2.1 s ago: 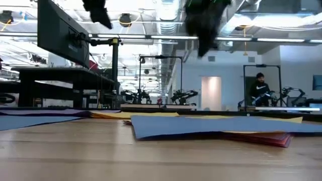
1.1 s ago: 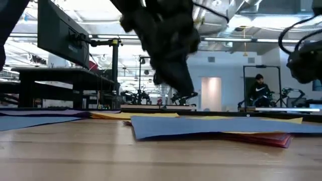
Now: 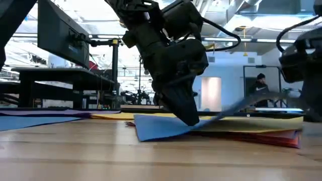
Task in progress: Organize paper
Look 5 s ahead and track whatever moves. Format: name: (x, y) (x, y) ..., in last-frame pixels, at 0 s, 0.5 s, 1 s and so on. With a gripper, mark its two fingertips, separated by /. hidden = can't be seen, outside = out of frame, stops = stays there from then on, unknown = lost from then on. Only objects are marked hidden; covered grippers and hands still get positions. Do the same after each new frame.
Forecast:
blue paper sheet: (222, 116) (216, 107) (216, 103) (226, 114) (235, 120) (227, 117) hidden hidden hidden (40, 90) (25, 92)
yellow paper sheet: (224, 124) (224, 124) (224, 124) (224, 124) (224, 124) (213, 124) stops
purple paper sheet: (224, 127) (224, 127) (224, 127) (224, 127) (224, 127) (215, 126) stops
stack of colored paper: (223, 131) (223, 131) (223, 131) (223, 131) (223, 131) (214, 130) stops
left gripper: (191, 126)/(198, 122) (191, 125)/(197, 122) (191, 126)/(198, 122) (192, 126)/(198, 122) (192, 126)/(198, 122) (176, 115)/(180, 113) (156, 79)/(161, 77) (137, 42)/(141, 41) (118, 6)/(121, 5) outside outside
right gripper: (311, 119)/(318, 121) (282, 88)/(294, 107) (263, 64)/(263, 81) (254, 50)/(255, 78) (263, 84)/(282, 96) (278, 100)/(283, 99) outside outside outside (69, 61)/(72, 62) (37, 77)/(40, 78)

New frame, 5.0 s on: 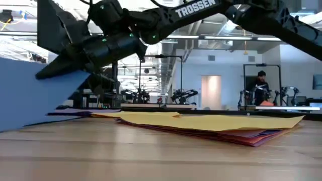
blue paper sheet: (24, 93) (23, 93) (24, 103) (28, 120) (28, 120) (28, 120) (28, 120) (22, 120) stops
right gripper: (36, 77)/(39, 78) (41, 76)/(44, 78) (46, 87)/(52, 89) (76, 86)/(84, 84) (91, 88)/(99, 86) (80, 104)/(87, 102) (69, 119)/(74, 118) (53, 122)/(58, 121) (57, 111)/(62, 111) (88, 75)/(92, 74) (154, 56)/(159, 55)

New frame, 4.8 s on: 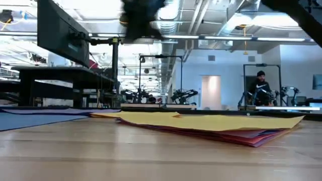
yellow paper sheet: (212, 122) (212, 122) (212, 122) (215, 123) (215, 124) (221, 123) (220, 122) (218, 121) (222, 99) (192, 75) (162, 66)
left gripper: outside outside (170, 72)/(176, 64) (182, 118)/(190, 111) (183, 126)/(192, 120) (183, 126)/(191, 120) (181, 125)/(189, 119) (177, 125)/(186, 118) (158, 62)/(164, 56) (135, 31)/(140, 27) (116, 7)/(119, 5)
right gripper: (125, 43)/(129, 42) (195, 75)/(199, 73) (256, 103)/(260, 102) (279, 116)/(284, 115) (292, 124)/(298, 122) (270, 106)/(280, 107) (272, 110)/(279, 110) (281, 121)/(285, 119) (249, 71)/(252, 70) (206, 61)/(209, 61) (170, 61)/(172, 62)

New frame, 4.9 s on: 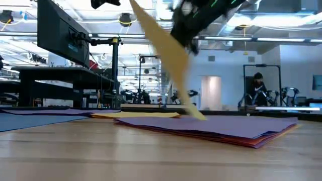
yellow paper sheet: (169, 55) (136, 107) (143, 110) (142, 111) (142, 111) (141, 112) (139, 114) stops
left gripper: (117, 6)/(120, 4) (114, 13)/(116, 8) (114, 15)/(117, 10) (114, 15)/(116, 10) (113, 16)/(116, 11) (113, 16)/(115, 11) (111, 17)/(114, 12) (114, 24)/(116, 19) (127, 41)/(130, 36) (153, 73)/(158, 67) (173, 98)/(181, 91)
right gripper: (172, 52)/(175, 53) (160, 95)/(163, 94) (165, 99)/(168, 98) (162, 98)/(167, 97) (163, 98)/(168, 96) (163, 99)/(171, 99) (172, 88)/(179, 90) (193, 63)/(199, 67) (218, 58)/(225, 63) (237, 88)/(244, 93) (250, 106)/(257, 109)

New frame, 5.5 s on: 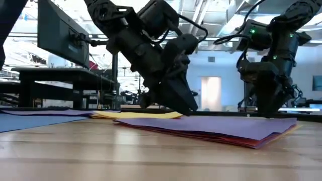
purple paper sheet: (214, 125) (213, 125) (210, 125) (212, 126) (214, 126) (211, 127) (215, 128) (236, 131) (236, 131) (231, 129) (229, 125)
stack of colored paper: (213, 130) (212, 130) (210, 130) (213, 131) (217, 131) (217, 131) (221, 132) (233, 134) (233, 133) (226, 133) (216, 132)
left gripper: (189, 116)/(197, 109) (188, 117)/(196, 110) (187, 120)/(196, 113) (193, 122)/(201, 116) (202, 119)/(210, 112) (204, 117)/(213, 111) (212, 116)/(220, 110) (221, 125)/(230, 120) stops
right gripper: (262, 116)/(269, 118) (260, 118)/(267, 118) (262, 117)/(267, 118) (263, 117)/(267, 118) (265, 118)/(269, 119) (269, 119)/(273, 119) (273, 120)/(277, 120) (278, 120)/(282, 120) (290, 121)/(295, 120) (286, 120)/(293, 119) (270, 104)/(280, 110)

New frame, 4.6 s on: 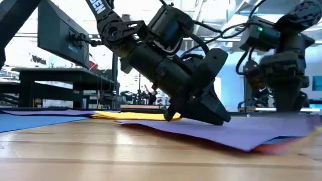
purple paper sheet: (229, 128) (229, 124) (228, 124) (227, 123) (229, 121) (233, 121) (237, 119) (222, 91) (154, 50) (82, 53) (69, 75)
stack of colored paper: (224, 133) (214, 131) stops
left gripper: (221, 125)/(230, 120) (221, 125)/(230, 120) (221, 125)/(230, 120) (221, 125)/(230, 120) (221, 125)/(230, 120) (221, 125)/(230, 120) (221, 118)/(229, 113) (191, 65)/(198, 61) (149, 2)/(152, 1) outside (85, 10)/(89, 8)
right gripper: (284, 120)/(292, 119) (267, 101)/(277, 108) (262, 94)/(272, 103) (258, 86)/(268, 98) (243, 63)/(248, 75) (237, 80)/(249, 89) (236, 95)/(247, 99) (229, 65)/(233, 64) (181, 16)/(184, 17) (120, 41)/(122, 42) (102, 69)/(105, 70)

